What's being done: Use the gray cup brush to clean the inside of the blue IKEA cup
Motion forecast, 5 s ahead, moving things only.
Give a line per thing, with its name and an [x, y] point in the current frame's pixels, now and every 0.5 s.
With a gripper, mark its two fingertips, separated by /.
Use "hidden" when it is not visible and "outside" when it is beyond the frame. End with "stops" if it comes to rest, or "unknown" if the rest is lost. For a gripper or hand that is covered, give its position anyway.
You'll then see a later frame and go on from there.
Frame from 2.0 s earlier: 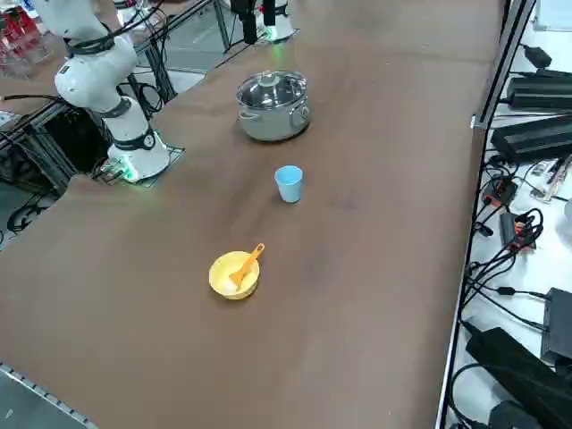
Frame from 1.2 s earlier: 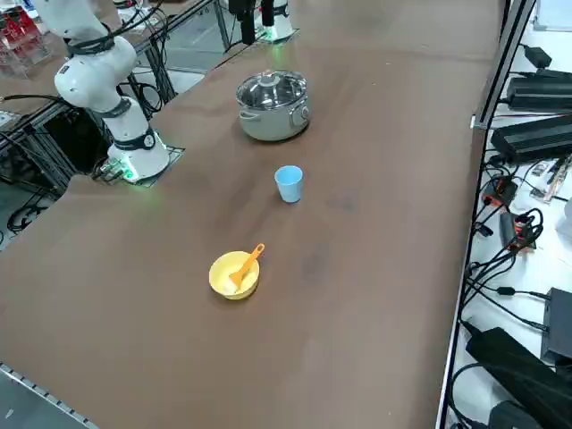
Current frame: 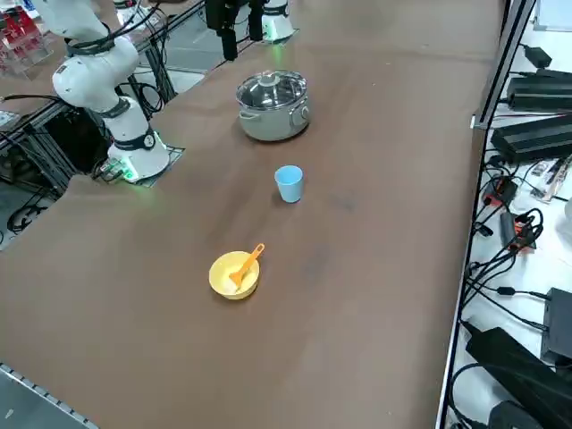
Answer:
gripper: [230, 58]/[256, 40] [231, 60]/[257, 42] [223, 98]/[252, 84] [230, 172]/[258, 165] [247, 207]/[272, 206] [261, 225]/[282, 226] [258, 241]/[276, 244] [256, 247]/[272, 250] [254, 251]/[267, 254] [254, 253]/[264, 256] [253, 254]/[262, 255]

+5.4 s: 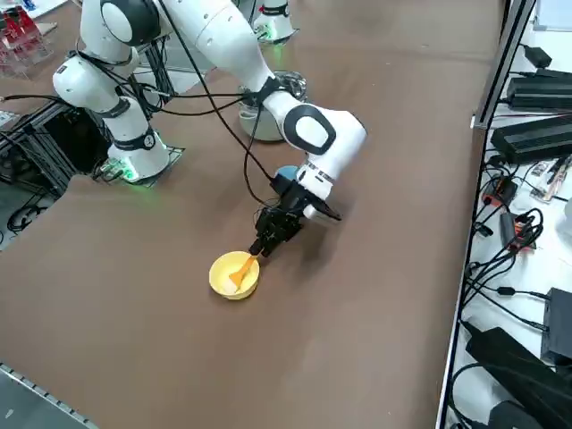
orange brush with white bristles: [242, 272] [242, 272] [242, 272] [244, 269] [248, 257] [259, 222] [271, 186] [289, 149] [291, 146] [287, 154] [284, 162]
gripper: [253, 254]/[261, 255] [253, 254]/[261, 256] [253, 254]/[259, 255] [256, 253]/[257, 253] [260, 243]/[260, 243] [262, 211]/[263, 211] [281, 161]/[282, 161] [296, 123]/[297, 122] [295, 130]/[296, 130] [288, 142]/[289, 141] [285, 146]/[286, 146]

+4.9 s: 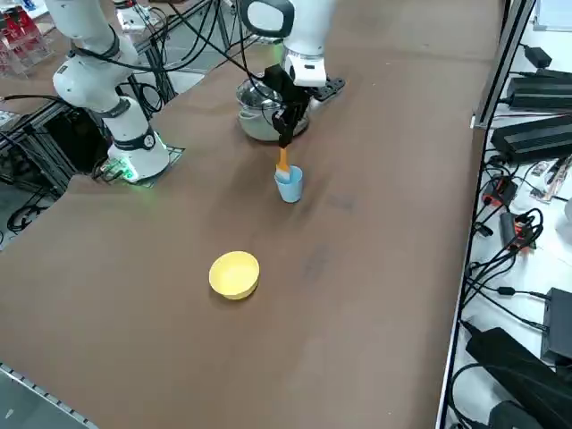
orange brush with white bristles: [283, 161] [287, 165] [291, 169] [295, 173] [291, 173] [286, 173] [284, 173] [289, 173] [294, 173] [293, 172] [289, 172]
gripper: [284, 145]/[285, 145] [286, 152]/[286, 151] [290, 157]/[290, 156] [296, 156]/[297, 155] [295, 153]/[296, 153] [287, 154]/[287, 154] [284, 157]/[285, 156] [288, 159]/[289, 158] [298, 157]/[298, 157] [297, 154]/[297, 154] [292, 152]/[292, 152]

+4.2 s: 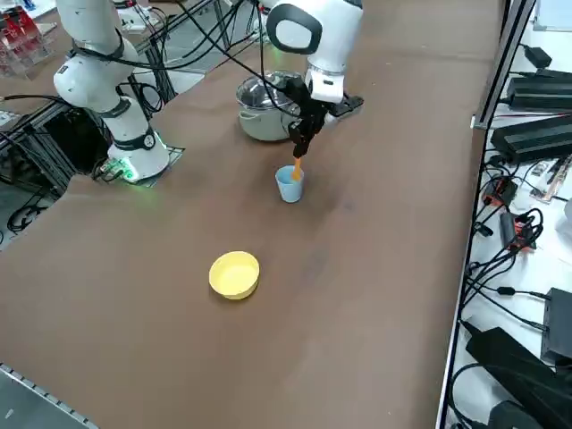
gripper: [299, 155]/[300, 155] [294, 153]/[295, 152] [289, 154]/[290, 154] [286, 158]/[287, 158] [292, 158]/[293, 158] [303, 157]/[303, 157] [302, 152]/[302, 152] [294, 152]/[294, 152] [289, 156]/[290, 156] [291, 157]/[292, 157] [295, 161]/[296, 161]

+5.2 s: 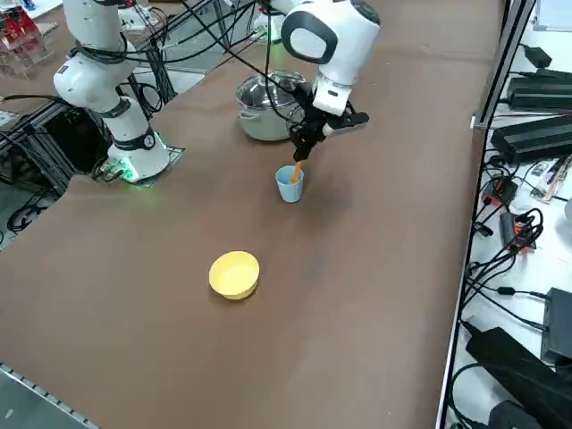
orange brush with white bristles: [296, 174] [291, 174] [287, 174] [287, 174] [293, 174] [296, 172] [293, 163] [287, 159] [268, 173] [257, 198] [248, 226]
gripper: [300, 159]/[300, 159] [302, 154]/[302, 153] [292, 154]/[293, 154] [288, 160]/[289, 160] [295, 160]/[296, 160] [304, 156]/[304, 156] [304, 149]/[304, 149] [293, 134]/[294, 134] [276, 144]/[277, 144] [269, 185]/[270, 185] [259, 217]/[259, 217]

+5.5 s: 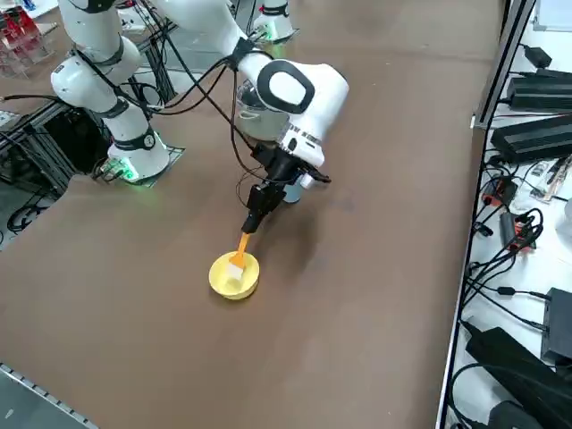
orange brush with white bristles: [240, 255] [238, 260] [237, 264] [236, 269] stops
gripper: [248, 231]/[248, 231] [246, 236]/[246, 236] [245, 242]/[245, 241] [243, 247]/[246, 246] [238, 245]/[251, 243] [250, 225]/[267, 220] [275, 195]/[292, 186] [313, 145]/[331, 133] [324, 111]/[342, 95] [319, 90]/[339, 72] [303, 71]/[325, 51]

